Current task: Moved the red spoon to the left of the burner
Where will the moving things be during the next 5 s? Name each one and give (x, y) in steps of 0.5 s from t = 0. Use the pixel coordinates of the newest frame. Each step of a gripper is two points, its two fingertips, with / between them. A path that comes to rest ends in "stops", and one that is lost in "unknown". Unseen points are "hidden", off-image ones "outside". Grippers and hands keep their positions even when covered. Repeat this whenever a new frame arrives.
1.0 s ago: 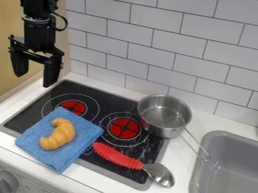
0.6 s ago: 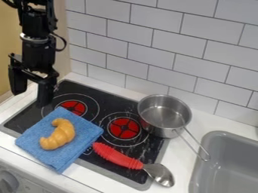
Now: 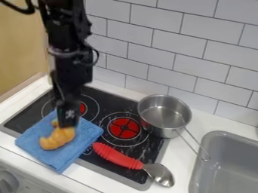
red-handled metal spoon: (134, 164) (134, 164) (134, 164) (135, 165) (137, 164) (137, 161) (118, 143) (89, 107) (64, 87) (55, 88) (51, 96)
black robot gripper: (59, 110)/(68, 127) (108, 138)/(94, 161) (123, 147)/(104, 171) (121, 149)/(107, 167) (118, 149)/(108, 161) (113, 145)/(105, 156) (89, 127)/(82, 137) (60, 99)/(60, 107) (39, 88)/(47, 94) (33, 97)/(50, 101) (31, 110)/(50, 114)

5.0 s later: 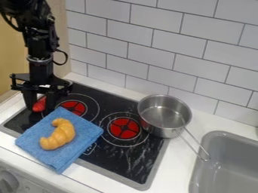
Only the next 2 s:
black robot gripper: (31, 110)/(50, 114) (21, 108)/(48, 114) (15, 95)/(46, 99) (57, 74)/(84, 90) (90, 78)/(121, 93)

